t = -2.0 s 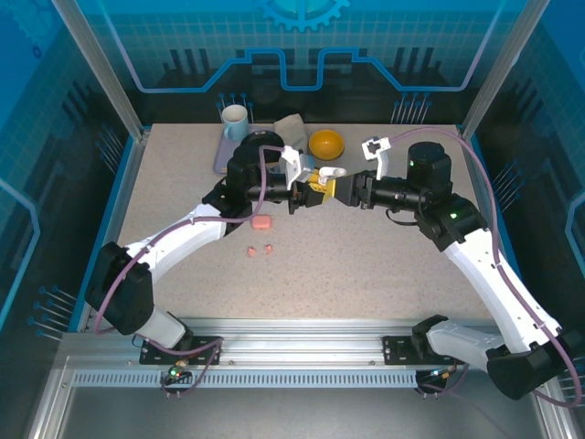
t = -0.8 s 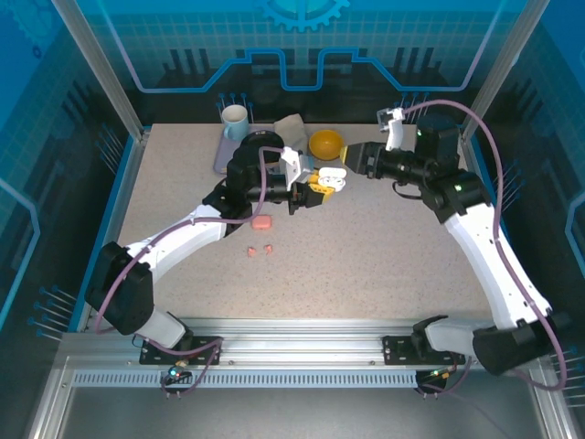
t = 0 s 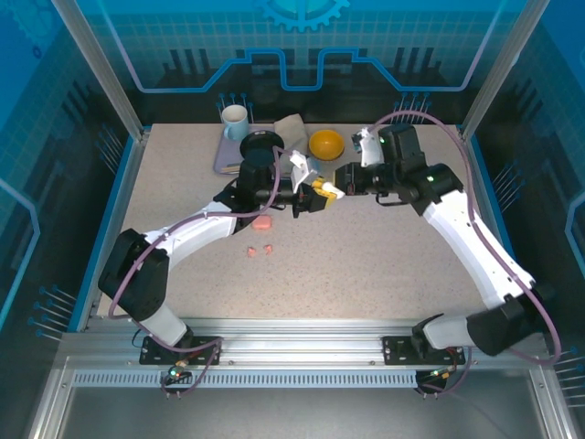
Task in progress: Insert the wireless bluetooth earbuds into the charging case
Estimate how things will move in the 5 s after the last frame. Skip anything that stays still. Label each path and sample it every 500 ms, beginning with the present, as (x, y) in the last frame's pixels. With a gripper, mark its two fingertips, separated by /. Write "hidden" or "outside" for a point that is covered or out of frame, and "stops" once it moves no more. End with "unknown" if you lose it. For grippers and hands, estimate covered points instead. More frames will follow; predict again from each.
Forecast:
white charging case: (333, 189) (339, 174) (359, 192) (359, 205) (356, 206) hidden (356, 206) (356, 206) (356, 206) hidden hidden
pink charging case: (261, 222) (261, 222) (261, 222) (261, 222) (261, 222) (261, 222) (262, 222) (264, 223) (271, 226) (295, 232) (307, 232)
robot's left gripper: (332, 189)/(334, 195) (338, 176)/(341, 180) (364, 199)/(368, 198) (352, 211)/(362, 206) (326, 198)/(351, 189) (235, 168)/(260, 153) (188, 188)/(204, 162) (188, 187)/(204, 162) (201, 193)/(212, 166) (233, 187)/(250, 166) (267, 221)/(289, 208)
robot's right gripper: (334, 180)/(335, 180) (373, 192)/(376, 193) (381, 201)/(385, 203) (378, 197)/(388, 204) (364, 199)/(384, 208) (290, 201)/(321, 203) (252, 217)/(279, 214) (254, 223)/(278, 221) (260, 224)/(277, 223) (292, 231)/(310, 232) (298, 228)/(315, 232)

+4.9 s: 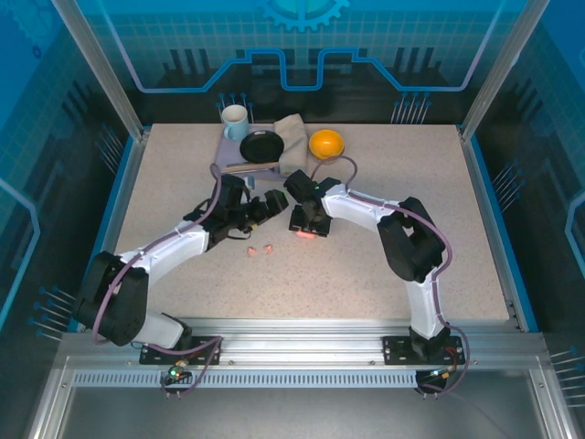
pink charging case: (306, 232) (313, 231) (316, 226) (318, 221) (309, 220) (303, 219) (303, 220) (303, 220) (303, 220) (327, 228) (328, 221)
robot's left gripper: (264, 216)/(285, 202) (274, 230)/(294, 219) (288, 237)/(303, 227) (303, 228)/(315, 220) (301, 226)/(315, 217) (256, 188)/(277, 173) (244, 186)/(266, 169) (248, 191)/(269, 174) (249, 194)/(271, 177) (263, 208)/(283, 193) (301, 232)/(318, 223)
robot's right gripper: (298, 228)/(315, 232) (306, 226)/(321, 234) (314, 217)/(326, 229) (314, 213)/(325, 225) (317, 211)/(329, 224) (295, 196)/(321, 201) (289, 220)/(314, 214) (291, 223)/(313, 217) (294, 223)/(311, 218) (323, 231)/(341, 234) (323, 215)/(336, 226)

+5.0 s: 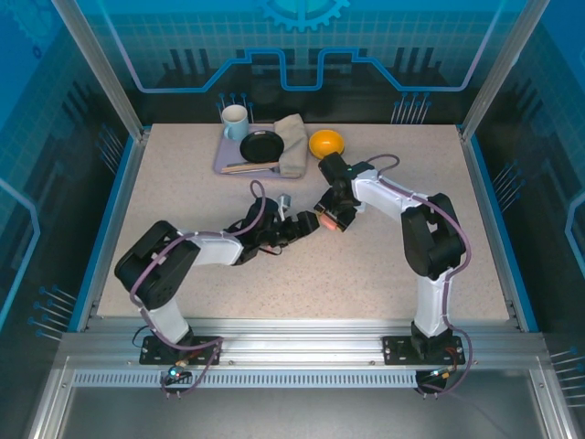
pink charging case: (328, 221) (326, 222) (326, 222) (326, 222) (328, 219) (318, 209) (308, 200) (306, 193) (305, 188) (306, 185) (307, 182)
robot's left gripper: (301, 232)/(318, 223) (311, 232)/(322, 225) (320, 226)/(328, 220) (324, 224)/(328, 222) (323, 222)/(327, 220) (306, 195)/(308, 195) (302, 203)/(305, 202) (299, 195)/(301, 195) (300, 192)/(302, 192) stops
robot's right gripper: (323, 215)/(336, 226) (321, 215)/(333, 227) (321, 215)/(332, 228) (321, 214)/(333, 227) (334, 176)/(350, 194) (324, 192)/(340, 196) (314, 194)/(326, 197) (329, 197)/(339, 201) (316, 192)/(322, 192) (313, 192)/(318, 193) (312, 189)/(313, 189)

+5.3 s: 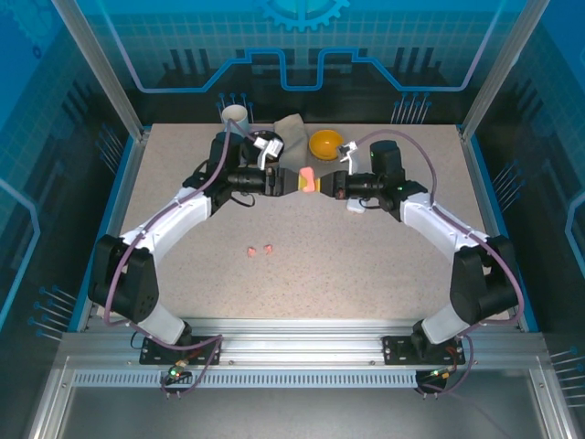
pink charging case: (307, 180) (307, 191) (307, 201) (307, 207) (308, 206) (308, 205) (308, 204) (297, 191) (265, 172) (223, 164) (189, 158)
robot's left gripper: (297, 184)/(305, 184) (286, 160)/(296, 161) (295, 195)/(301, 195) (303, 207)/(308, 206) (305, 211)/(308, 210) (305, 211)/(307, 210) (305, 208)/(306, 208) (296, 204)/(298, 204) (264, 183)/(269, 186) (224, 173)/(230, 174) (187, 160)/(194, 159)
robot's right gripper: (314, 185)/(314, 185) (318, 184)/(318, 184) (318, 201)/(318, 201) (315, 202)/(315, 202) (314, 201)/(314, 201) (314, 201)/(314, 201) (314, 199)/(314, 199) (322, 179)/(334, 172) (305, 215)/(321, 214) (261, 234)/(277, 235) (241, 247)/(255, 248)

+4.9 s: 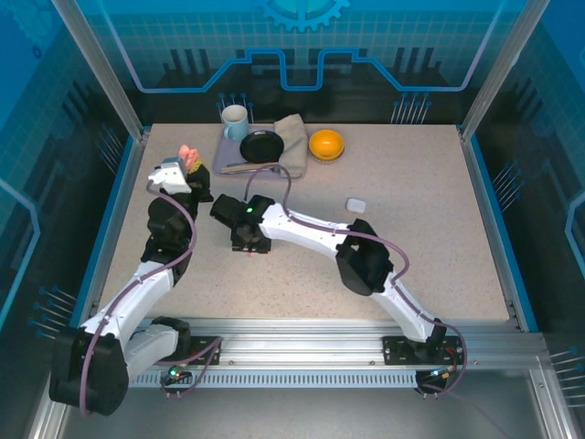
pink charging case: (189, 158) (186, 159) (183, 160) (181, 160) (182, 161) (189, 161) (207, 162) (229, 164) (265, 170) (301, 176) (325, 172)
robot's left gripper: (191, 161)/(198, 160) (184, 161)/(190, 160) (184, 163)/(191, 162) (183, 163)/(190, 162) (183, 163)/(190, 162) (186, 165)/(192, 164) (196, 162)/(203, 162) (242, 173)/(248, 174) (281, 200)/(285, 204) (312, 196)/(316, 200) (327, 174)/(332, 179)
robot's right gripper: (244, 246)/(258, 247) (248, 249)/(262, 251) (247, 251)/(259, 253) (247, 250)/(258, 252) (249, 250)/(255, 251) (250, 241)/(254, 242) (291, 233)/(295, 234) (332, 241)/(337, 241) (343, 199)/(349, 201) (340, 174)/(346, 175) (333, 164)/(337, 165)

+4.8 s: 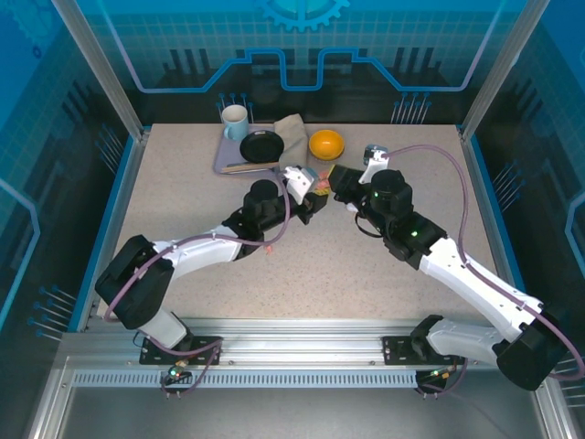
pink charging case: (323, 180) (329, 161) (331, 160) (331, 160) (331, 161) (331, 162) (330, 162) (299, 164) (249, 153) (218, 145) (208, 144)
pink earbud: hidden hidden hidden hidden hidden hidden hidden (303, 165) (253, 154) (223, 145) (213, 143)
robot's left gripper: (324, 184)/(329, 189) (331, 166)/(336, 171) (333, 165)/(339, 170) (334, 165)/(339, 169) (332, 165)/(338, 170) (333, 168)/(338, 172) (333, 167)/(338, 171) (297, 167)/(303, 171) (249, 157)/(255, 160) (220, 149)/(227, 151) (211, 148)/(217, 148)
robot's right gripper: (334, 167)/(339, 168) (333, 161)/(337, 162) (336, 157)/(340, 158) (334, 158)/(337, 158) (331, 160)/(334, 160) (329, 160)/(338, 161) (333, 154)/(347, 158) (359, 161)/(374, 168) (305, 220)/(326, 225) (268, 240)/(287, 240) (260, 245)/(278, 244)

